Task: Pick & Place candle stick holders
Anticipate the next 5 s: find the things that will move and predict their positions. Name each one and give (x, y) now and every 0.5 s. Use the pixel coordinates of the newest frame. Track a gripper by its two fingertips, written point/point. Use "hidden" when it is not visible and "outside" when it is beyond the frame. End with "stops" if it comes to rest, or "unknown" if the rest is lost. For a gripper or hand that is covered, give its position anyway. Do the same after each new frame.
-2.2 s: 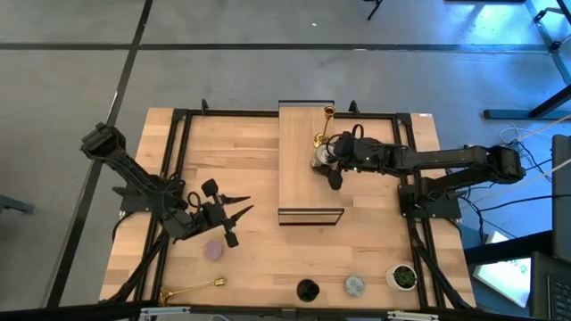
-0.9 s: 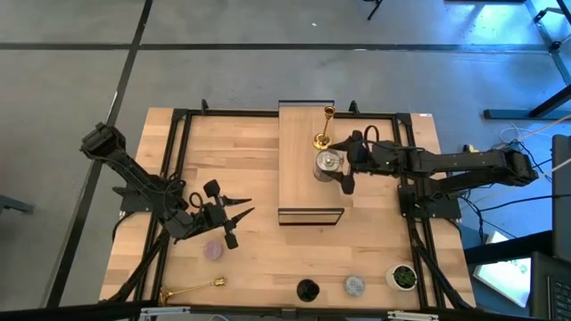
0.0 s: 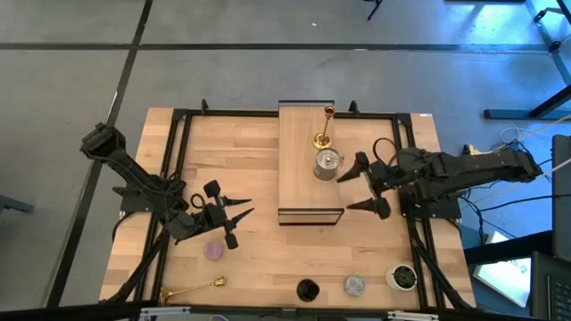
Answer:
robot's left gripper: (252, 201)/(255, 208) (252, 202)/(253, 206) (250, 201)/(250, 201) (250, 200)/(250, 200) (251, 198)/(251, 198) (251, 198)/(251, 198) (253, 190)/(253, 190) (275, 169)/(275, 169) (289, 164)/(289, 164) (306, 160)/(306, 160) (309, 160)/(309, 160)
robot's right gripper: (346, 207)/(337, 181) (338, 192)/(338, 189) (331, 187)/(331, 187) (329, 182)/(329, 182) (330, 174)/(330, 174) stops

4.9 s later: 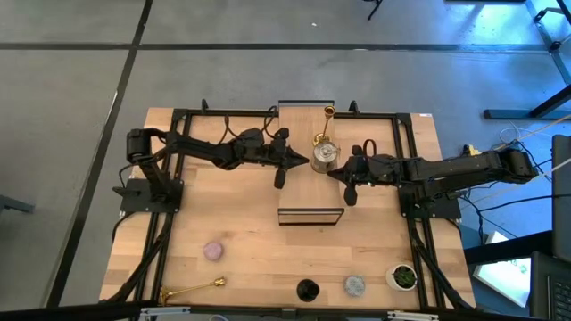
robot's left gripper: (309, 161)/(309, 161) (311, 159)/(311, 159) (311, 156)/(311, 156) (312, 156)/(312, 156) (313, 161)/(313, 161) (315, 162)/(315, 162) (314, 171)/(314, 171) (311, 177)/(311, 177) (310, 178)/(310, 178) (310, 178)/(310, 178) (308, 184)/(308, 184)
robot's right gripper: (327, 174)/(327, 174) (327, 173)/(327, 173) (326, 172)/(326, 172) (321, 174)/(321, 174) (320, 173)/(320, 173) (320, 177)/(320, 177) (320, 178)/(320, 178) (319, 179)/(319, 179) (319, 181)/(319, 181) (319, 183)/(319, 183) (322, 187)/(322, 186)

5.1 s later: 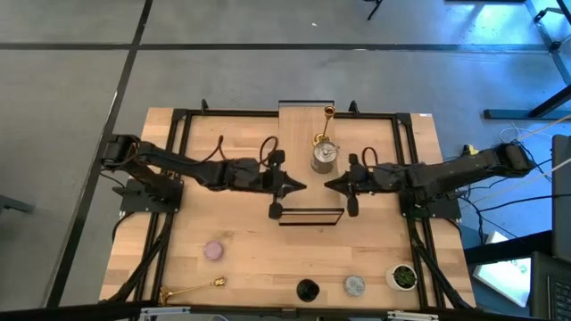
gold candlestick holder: (192, 289) (192, 289) (192, 289) (192, 289) (192, 289) (192, 289) (192, 289) (192, 289) (192, 289) (193, 289) (217, 266)
robot's left gripper: (306, 187)/(306, 188) (296, 214)/(296, 214) (280, 250)/(280, 250) (272, 264)/(272, 264) (250, 284)/(250, 284) (208, 296)/(209, 296) (207, 291)/(209, 299) (200, 284)/(203, 293) (200, 281)/(203, 289) (201, 283)/(201, 284) (222, 275)/(222, 276)
robot's right gripper: (324, 185)/(324, 185) (345, 207)/(345, 207) (346, 241)/(346, 240) (345, 251)/(345, 251) stops

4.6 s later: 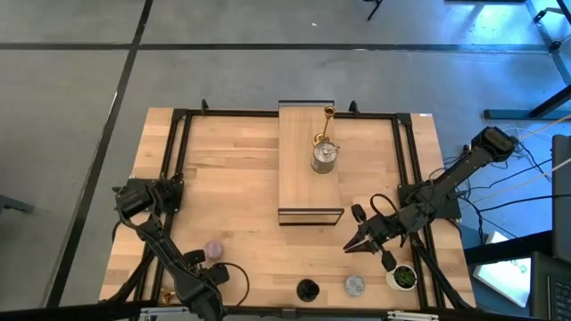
gold candlestick holder: (193, 289) (223, 260) (246, 218) (288, 215) (317, 217) (323, 217) (325, 218) (328, 214) (328, 202) (330, 191) (339, 185)
robot's left gripper: (203, 282)/(203, 283) (231, 267)/(231, 268) (256, 216)/(257, 216) (297, 205)/(297, 206) (325, 224)/(324, 225) (332, 219)/(331, 220) (335, 219)/(335, 220) (337, 219)/(336, 220) (328, 197)/(328, 203) (314, 233)/(313, 242) (289, 215)/(289, 220)
robot's right gripper: (345, 252)/(344, 250) (345, 252)/(343, 249) (346, 243)/(344, 240) (341, 216)/(340, 204) (339, 232)/(335, 211) (324, 227)/(321, 207) (322, 224)/(320, 209) (320, 219)/(319, 213) (319, 199)/(319, 198) (323, 194)/(323, 193) (332, 183)/(332, 182)

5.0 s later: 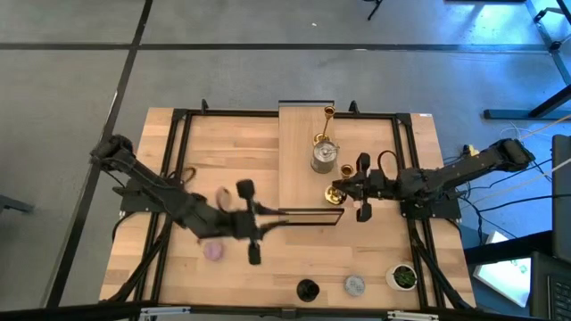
gold candlestick holder: (339, 185) (333, 182) (329, 181) stops
robot's left gripper: (289, 215)/(289, 220) (263, 194)/(263, 199) (262, 199)/(262, 204) stops
robot's right gripper: (332, 183)/(332, 182) (326, 179)/(326, 179) (323, 178)/(323, 177) (321, 179)/(321, 178) (322, 176)/(322, 175) (322, 177)/(322, 174) (322, 177)/(322, 174) (322, 177)/(322, 174) (320, 176)/(320, 175) (319, 178)/(320, 176) (321, 184)/(323, 174)

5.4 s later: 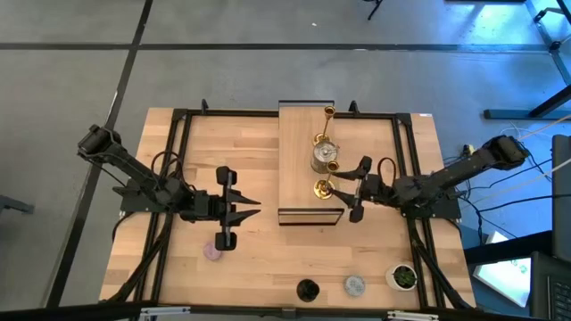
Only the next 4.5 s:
robot's left gripper: (260, 204)/(260, 209) (260, 204)/(260, 209) (257, 223)/(256, 228) (263, 270)/(260, 274) (258, 274)/(256, 278) (256, 258)/(256, 262) (234, 262)/(235, 266) (202, 249)/(205, 253) (200, 245)/(210, 257) (209, 243)/(221, 258)
robot's right gripper: (329, 189)/(332, 174) (343, 209)/(341, 193) (361, 239)/(350, 223) (371, 252)/(357, 237) (364, 255)/(352, 241) (351, 257)/(343, 243) (351, 260)/(343, 247) (349, 258)/(342, 244) stops

